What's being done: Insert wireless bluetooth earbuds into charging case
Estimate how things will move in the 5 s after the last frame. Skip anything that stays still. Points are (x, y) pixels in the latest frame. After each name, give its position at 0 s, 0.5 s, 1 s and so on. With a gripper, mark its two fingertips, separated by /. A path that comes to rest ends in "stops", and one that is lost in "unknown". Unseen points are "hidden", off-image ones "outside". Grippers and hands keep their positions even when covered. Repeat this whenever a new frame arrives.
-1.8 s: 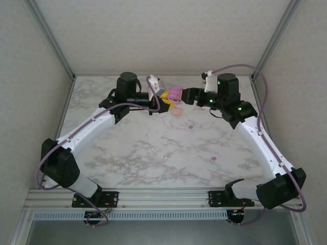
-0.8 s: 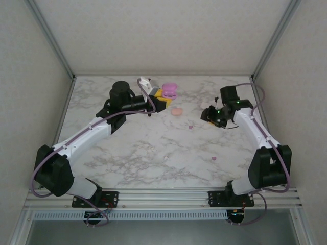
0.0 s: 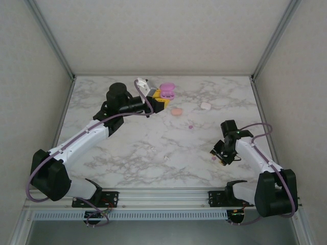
purple earbud: (214, 158) (214, 158) (214, 158) (212, 157) (206, 152) (202, 151) (198, 150) stops
robot's right gripper: (213, 156)/(219, 161) (210, 155)/(215, 160) (210, 156)/(215, 160) (210, 158)/(213, 160) (201, 151)/(205, 151) (191, 150)/(195, 149) (191, 147)/(197, 148) (192, 149)/(197, 150) (192, 148)/(196, 149) (193, 148)/(198, 149) (196, 147)/(201, 148)

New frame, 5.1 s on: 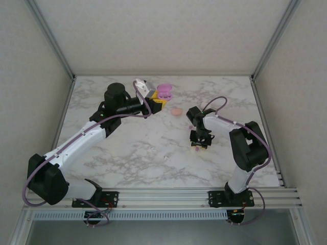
purple charging case: (165, 92) (165, 92) (165, 92) (165, 94) (166, 95) (166, 96) (170, 98) stops
purple earbud: (197, 150) (197, 150) (195, 145) (189, 132) (183, 118) (177, 103) (174, 99) (170, 99) stops
robot's left gripper: (163, 95)/(166, 101) (163, 95)/(166, 101) (163, 95)/(166, 101) (163, 95)/(166, 100) (163, 98)/(166, 103) (165, 100)/(168, 105) (170, 102)/(172, 107) (171, 102)/(174, 107) stops
robot's right gripper: (196, 147)/(200, 148) (195, 148)/(198, 149) (194, 146)/(197, 147) (183, 119)/(185, 120) (176, 104)/(177, 105) (177, 99)/(177, 101) (174, 94)/(175, 96) (170, 95)/(171, 96) stops

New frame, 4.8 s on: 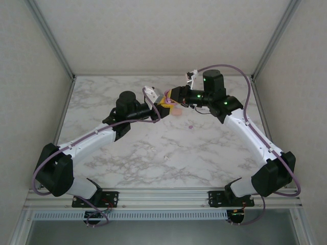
purple charging case: (171, 97) (172, 97) (172, 96) (173, 96) (173, 96) (173, 97) (173, 98) (174, 98) (172, 95) (166, 90) (161, 88)
purple earbud: (169, 100) (169, 100) (169, 100) (170, 99) (170, 99) (170, 100) (170, 101) (171, 101) (170, 98) (164, 94) (160, 92)
robot's left gripper: (171, 100)/(174, 106) (171, 100)/(174, 105) (172, 99)/(175, 104) (173, 99)/(176, 104) (172, 100)/(176, 105) (172, 100)/(175, 105) (173, 100)/(176, 106) (173, 101)/(176, 106) (173, 99)/(176, 104) (164, 93)/(168, 98) (159, 90)/(163, 95)
robot's right gripper: (167, 96)/(169, 97) (168, 94)/(170, 95) (169, 94)/(171, 95) (171, 96)/(174, 97) (170, 96)/(173, 97) (169, 96)/(172, 98) (169, 98)/(171, 99) (170, 98)/(173, 100) (172, 97)/(176, 99) (206, 99)/(211, 102) (193, 124)/(198, 127)

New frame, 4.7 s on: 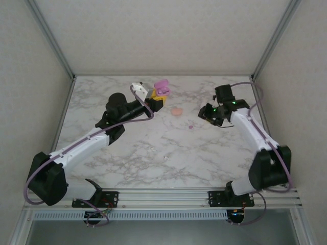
purple earbud: (191, 127) (190, 127) (190, 127) (189, 129) (187, 132) stops
robot's right gripper: (200, 116)/(205, 119) (190, 124)/(196, 126) (187, 125)/(192, 126) (185, 127)/(190, 128) (183, 128)/(187, 129) (183, 127)/(188, 128) (181, 128)/(187, 129) (183, 132)/(188, 132) stops

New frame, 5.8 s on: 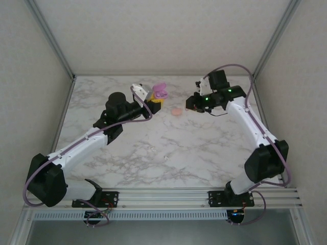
purple charging case: (160, 91) (166, 94) (169, 94) (171, 95) (171, 96) (171, 96) (171, 96) (172, 97) (171, 97) (171, 96) (170, 94)
purple earbud: (158, 95) (163, 98) (166, 98) (167, 98) (168, 99) (168, 99) (168, 99) (168, 100) hidden hidden hidden
purple earbud: (186, 109) (179, 98) (176, 98) (174, 98) (174, 99) (174, 99) (174, 100) (174, 101) hidden hidden hidden
robot's left gripper: (159, 95)/(163, 99) (165, 98)/(168, 103) (169, 98)/(171, 104) (170, 99)/(172, 104) (170, 99)/(172, 105) (170, 100)/(172, 105) (170, 99)/(172, 105) (170, 101)/(173, 106) (170, 100)/(173, 105) (170, 96)/(173, 102) (171, 94)/(173, 99)
robot's right gripper: (185, 107)/(187, 108) (178, 95)/(179, 96) (175, 95)/(176, 95) (174, 94)/(175, 95) (174, 95)/(175, 96) (174, 95)/(176, 97) (178, 93)/(182, 94) (175, 81)/(181, 85) (173, 88)/(179, 92) (173, 94)/(178, 99) (171, 94)/(172, 99)

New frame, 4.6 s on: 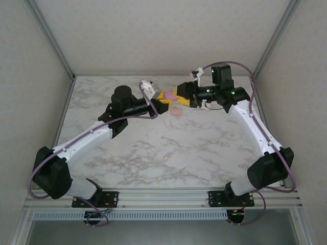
purple charging case: (171, 95) (170, 94) (170, 95) (184, 98) (183, 112) (172, 120) stops
robot's left gripper: (170, 95)/(173, 101) (171, 94)/(173, 100) (171, 94)/(174, 101) (168, 93)/(174, 104) (147, 86)/(159, 94) (131, 82)/(150, 88) (129, 84)/(147, 89) (129, 85)/(148, 89) (132, 85)/(150, 90) (132, 85)/(150, 90) (135, 85)/(153, 90)
robot's right gripper: (172, 95)/(176, 100) (171, 93)/(172, 98) (172, 95)/(173, 97) (186, 92)/(187, 95) (183, 116)/(185, 119) (169, 118)/(171, 120) (168, 119)/(173, 123) (190, 111)/(198, 115) (204, 96)/(212, 99) (200, 99)/(207, 103) (198, 108)/(206, 111)

